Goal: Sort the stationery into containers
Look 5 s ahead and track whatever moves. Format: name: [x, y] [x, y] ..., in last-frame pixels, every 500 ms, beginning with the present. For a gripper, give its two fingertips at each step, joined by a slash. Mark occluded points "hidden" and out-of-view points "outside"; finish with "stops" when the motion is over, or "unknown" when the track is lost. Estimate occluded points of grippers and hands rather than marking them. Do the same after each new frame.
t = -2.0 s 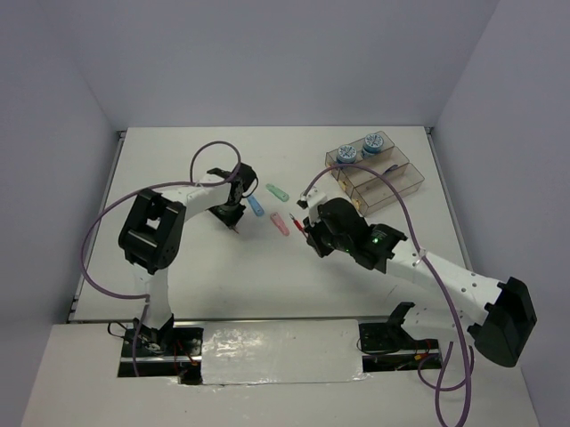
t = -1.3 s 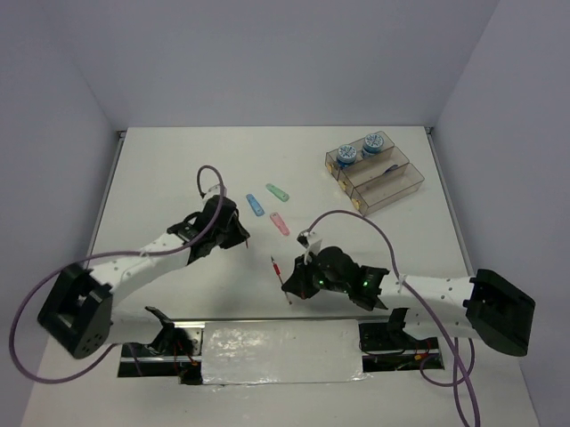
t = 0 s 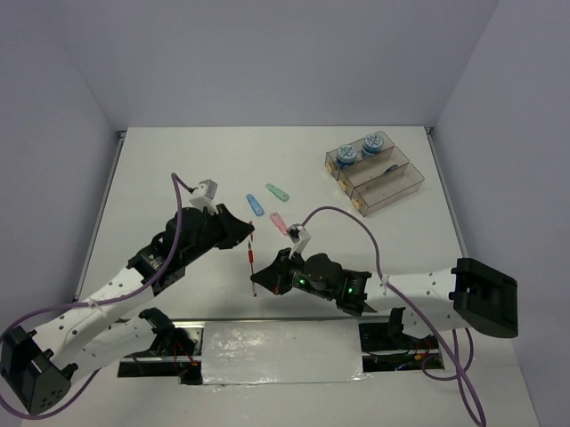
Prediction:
red pen: [252, 269] [255, 266] [256, 262] [258, 256] [262, 246] [266, 240] [266, 234] [293, 203] [368, 149] [370, 161] [369, 170]
red pen cap: [251, 231] [251, 230] [253, 231] [256, 229] [259, 224] [262, 220] [262, 215] [295, 187] [381, 133] hidden hidden
robot's left gripper: [250, 227]/[252, 226] [251, 226]/[252, 226] [252, 227]/[254, 227] [255, 229]/[256, 229] [258, 222]/[260, 222] [261, 219]/[263, 219] [257, 215]/[258, 215] [222, 195]/[252, 190] [183, 234]/[216, 236] [191, 233]/[224, 239] [193, 233]/[225, 239]
robot's right gripper: [252, 276]/[252, 276] [255, 273]/[255, 273] [257, 267]/[257, 267] [258, 263]/[258, 263] [262, 252]/[262, 252] [267, 246]/[267, 246] [266, 243]/[266, 243] [271, 220]/[271, 220] [369, 146]/[369, 146] [371, 161]/[371, 161] [365, 169]/[368, 174]

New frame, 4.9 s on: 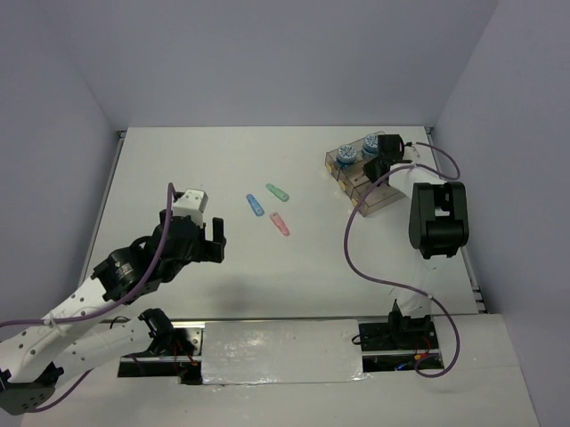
pink highlighter: [280, 224] [280, 224] [280, 224] [280, 224] [281, 223] [320, 194] hidden hidden hidden hidden [378, 195]
robot's left gripper: [192, 233]/[225, 239] [194, 232]/[226, 238] [174, 230]/[208, 229] [164, 231]/[198, 227] stops
robot's right gripper: [367, 172]/[368, 173] [362, 154]/[374, 172] [298, 164]/[322, 162] [273, 222]/[291, 208] [276, 226]/[282, 221] [310, 197]/[317, 196] [386, 178]/[392, 183] [383, 180]/[395, 192] [324, 163]/[349, 167] [271, 190]/[291, 176] [272, 197]/[284, 186]

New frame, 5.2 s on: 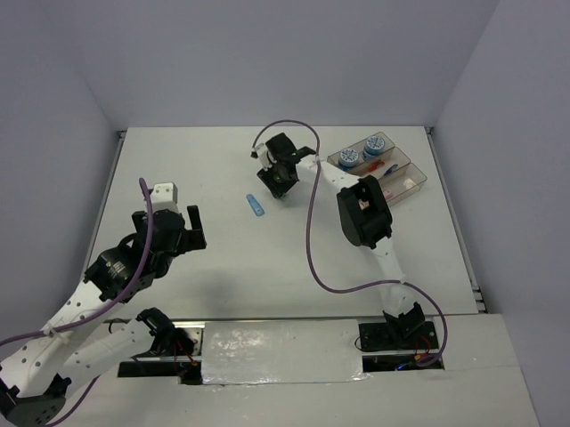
green highlighter: [278, 192] hidden hidden hidden [386, 200] hidden [386, 200] [386, 200] hidden [386, 200] [386, 200]
blue highlighter: [256, 205] [256, 205] [256, 205] [256, 205] [256, 205] [256, 205] [255, 206] [275, 199] [339, 186] [386, 191] [387, 197]
robot's left gripper: [166, 231]/[200, 227] [166, 231]/[201, 228] [167, 229]/[201, 226] [168, 229]/[202, 226] [168, 229]/[202, 227] [148, 235]/[183, 225] [148, 233]/[182, 223] [151, 231]/[186, 223] stops
robot's right gripper: [274, 197]/[281, 190] [295, 190]/[301, 188] [394, 170]/[399, 176] [386, 186]/[390, 192] [383, 175]/[396, 192] [247, 188]/[270, 174] [246, 211]/[262, 199] [251, 212]/[256, 209] [367, 164]/[372, 168] [389, 182]/[393, 188] [383, 176]/[397, 195]

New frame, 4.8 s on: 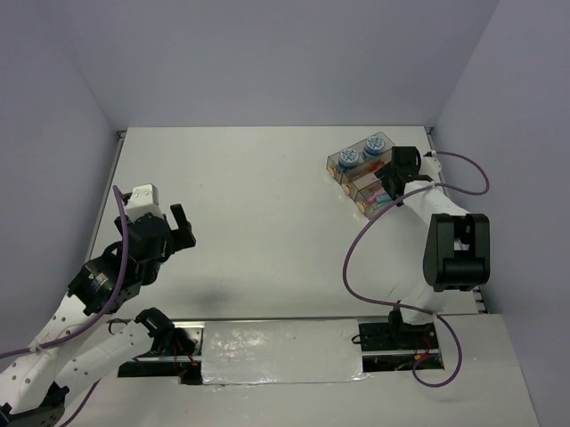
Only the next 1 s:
robot's left gripper: [155, 230]/[189, 223] [143, 234]/[177, 223] [119, 240]/[154, 224]
robot's right gripper: [383, 176]/[396, 195] [362, 177]/[390, 187] [383, 221]/[416, 221]

